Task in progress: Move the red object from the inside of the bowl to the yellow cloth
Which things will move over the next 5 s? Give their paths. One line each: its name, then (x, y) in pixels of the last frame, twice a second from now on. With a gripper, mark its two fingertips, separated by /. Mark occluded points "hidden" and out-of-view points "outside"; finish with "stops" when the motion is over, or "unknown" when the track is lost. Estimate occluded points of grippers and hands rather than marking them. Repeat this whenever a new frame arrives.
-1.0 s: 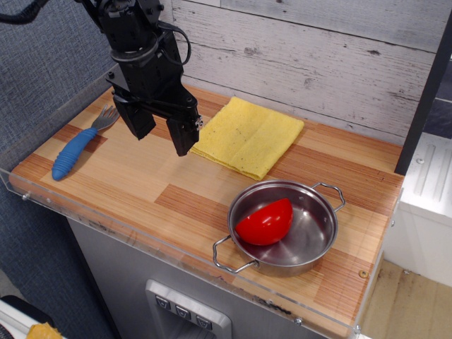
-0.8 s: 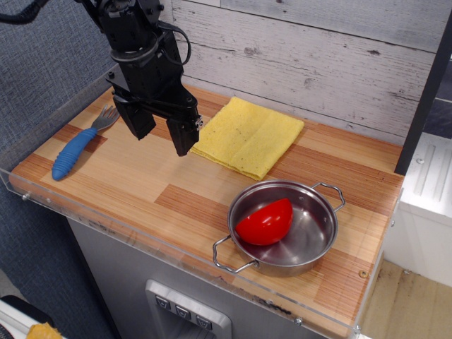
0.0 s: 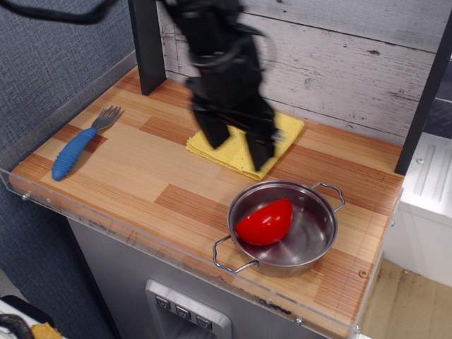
red half tomato: (266, 223) (266, 224) (268, 225) (268, 225) (255, 230) (268, 156) (277, 112) (266, 120) (256, 128) (253, 130) (255, 133)
steel pot with handles: (282, 228) (282, 228) (282, 228) (282, 229) (273, 232) stops
black robot gripper: (218, 145)/(260, 167) (252, 177)/(296, 214) (263, 209)/(302, 254) (261, 217)/(296, 260) (258, 216)/(290, 244) (267, 154)/(301, 173) (272, 117)/(307, 130) (261, 124)/(293, 136) (249, 132)/(280, 141) (243, 125)/(277, 136) (240, 120)/(282, 133)

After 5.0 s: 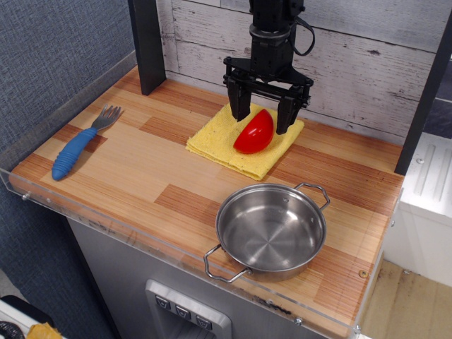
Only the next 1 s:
black robot gripper: (240, 120)/(282, 133) (227, 113)/(272, 130) (209, 113)/(256, 135)

